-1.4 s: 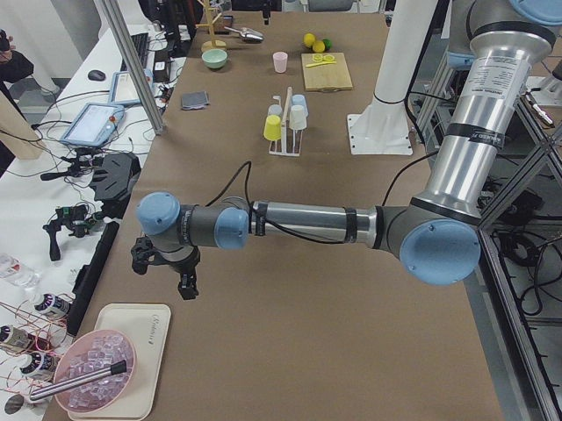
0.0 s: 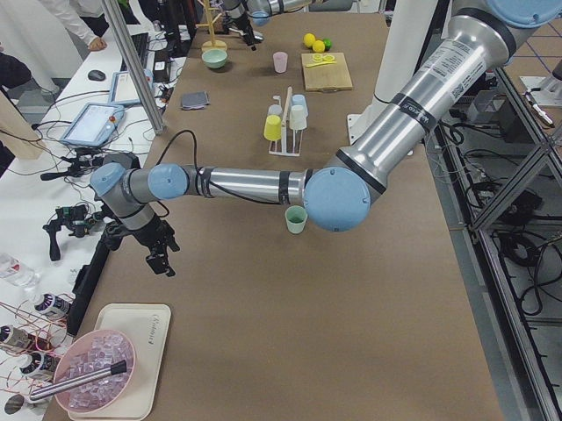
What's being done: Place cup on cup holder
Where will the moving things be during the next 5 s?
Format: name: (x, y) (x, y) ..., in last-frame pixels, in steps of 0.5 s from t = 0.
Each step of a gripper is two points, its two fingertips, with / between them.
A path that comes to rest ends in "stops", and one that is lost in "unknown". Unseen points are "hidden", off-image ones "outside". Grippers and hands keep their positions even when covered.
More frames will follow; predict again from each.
pink cup: (280, 61) (280, 61) (280, 61) (280, 61) (280, 61) (280, 61) (280, 61) (281, 61) (280, 61) (274, 56) (267, 51)
robot's left gripper: (175, 273)/(179, 251) (188, 259)/(193, 238) (199, 249)/(201, 227) (210, 243)/(209, 221) (230, 234)/(229, 214) (246, 226)/(244, 208) (261, 223)/(258, 204) (268, 224)/(265, 206) (277, 225)/(275, 207) (284, 223)/(281, 203) (286, 226)/(284, 207)
robot's right gripper: (254, 49)/(254, 40) (263, 56)/(262, 47) (267, 60)/(266, 50) (270, 63)/(270, 53) (273, 65)/(273, 56) (276, 66)/(276, 56) (278, 65)/(277, 57) (278, 65)/(278, 58) (278, 65)/(278, 59) (271, 60)/(270, 54) (263, 53)/(262, 49)

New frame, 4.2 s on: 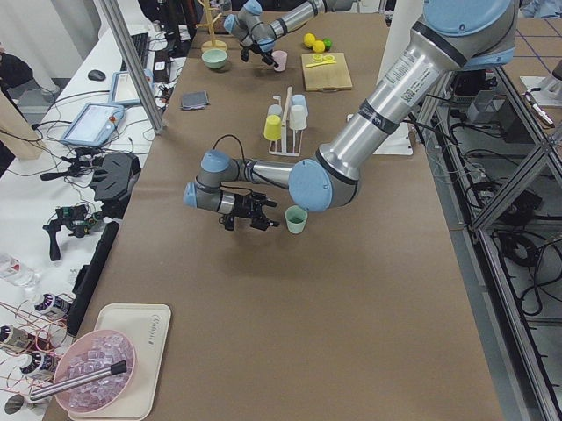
pink cup: (279, 60) (272, 54) (265, 50) (259, 46) (254, 43) (251, 41) (249, 41) (248, 41) (250, 47) (254, 58) (258, 66)
robot's left gripper: (279, 224)/(276, 206) (285, 223)/(282, 204) (287, 227)/(285, 208) (288, 228)/(285, 209) (288, 228)/(285, 208) (289, 228)/(286, 209) (290, 228)/(287, 209) (292, 226)/(288, 207) (294, 226)/(290, 208) (298, 226)/(296, 212) (298, 224)/(295, 211)
robot's right gripper: (277, 64)/(276, 58) (269, 58)/(268, 52) (260, 51)/(259, 48) (252, 44)/(249, 44) (251, 41)/(247, 45) (248, 36)/(243, 44) (248, 33)/(240, 43) (249, 32)/(238, 42) (253, 37)/(239, 45) (259, 51)/(245, 55) (264, 60)/(250, 62)

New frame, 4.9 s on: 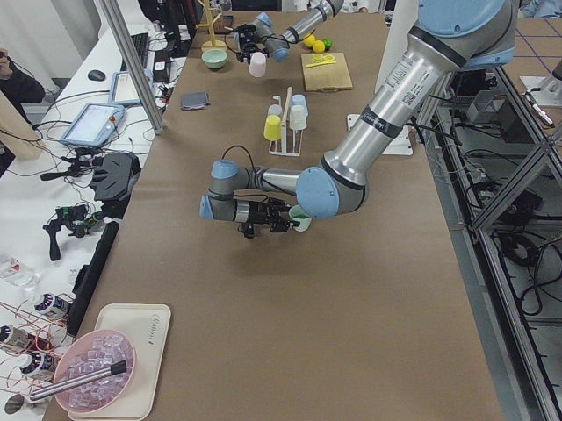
light green cup: (300, 218) (288, 214) (267, 208) (241, 200) (218, 193) hidden hidden (181, 134) (193, 102) (224, 89) (247, 95)
pink cup: (257, 64) (260, 70) (264, 76) (270, 82) (276, 87) (278, 87) (280, 88) (278, 94) (278, 102) (278, 102) hidden
robot's left gripper: (299, 224)/(296, 211) (290, 223)/(287, 210) (262, 219)/(260, 205) (233, 221)/(231, 206) (211, 201)/(210, 185) (197, 187)/(200, 170) (185, 180)/(192, 164) (181, 142)/(186, 127) (198, 114)/(203, 96) (228, 102)/(233, 85) (241, 104)/(248, 88)
robot's right gripper: (263, 59)/(249, 61) (266, 63)/(252, 64) (269, 74)/(255, 75) (277, 80)/(262, 81) (283, 82)/(269, 83) (287, 83)/(273, 85) (286, 82)/(271, 84) (286, 81)/(267, 82) (280, 74)/(260, 75) (276, 61)/(256, 65) (262, 52)/(248, 65)

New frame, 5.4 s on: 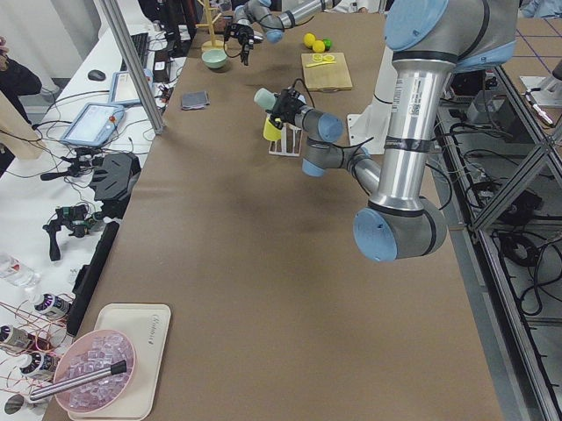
light green cup: (265, 99) (273, 97) (280, 98) (285, 101) (289, 104) (290, 108) (289, 110) (290, 116) (294, 126) hidden hidden
robot's left gripper: (268, 111)/(275, 97) (275, 110)/(283, 96) (276, 105)/(284, 91) (284, 108)/(291, 95) (289, 115)/(296, 102) (289, 118)/(295, 105) (288, 118)/(295, 105) (285, 124)/(293, 105) (283, 125)/(291, 105) (260, 121)/(271, 101) (239, 156)/(249, 138)
robot's right gripper: (249, 49)/(245, 64) (249, 57)/(257, 64) (258, 58)/(267, 56) (259, 51)/(260, 44) (268, 45)/(267, 38) (276, 31)/(275, 25) (275, 24)/(277, 17) (275, 24)/(276, 16) stops

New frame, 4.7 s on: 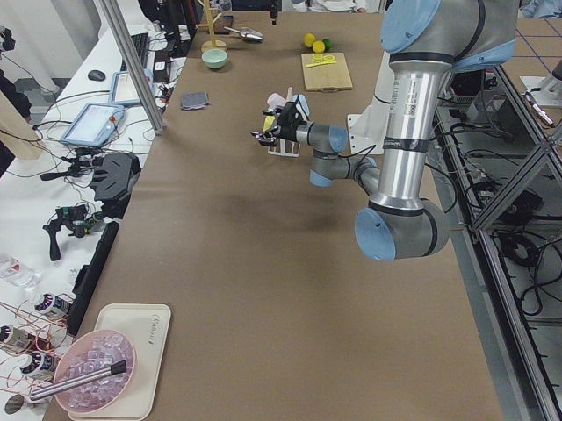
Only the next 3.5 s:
robot's left gripper: (251, 132)/(261, 113) (231, 175)/(242, 157) (217, 217)/(226, 199) (204, 254)/(215, 237) (206, 295)/(217, 271) (236, 319)/(241, 290) (258, 324)/(261, 293) (261, 315)/(263, 283)

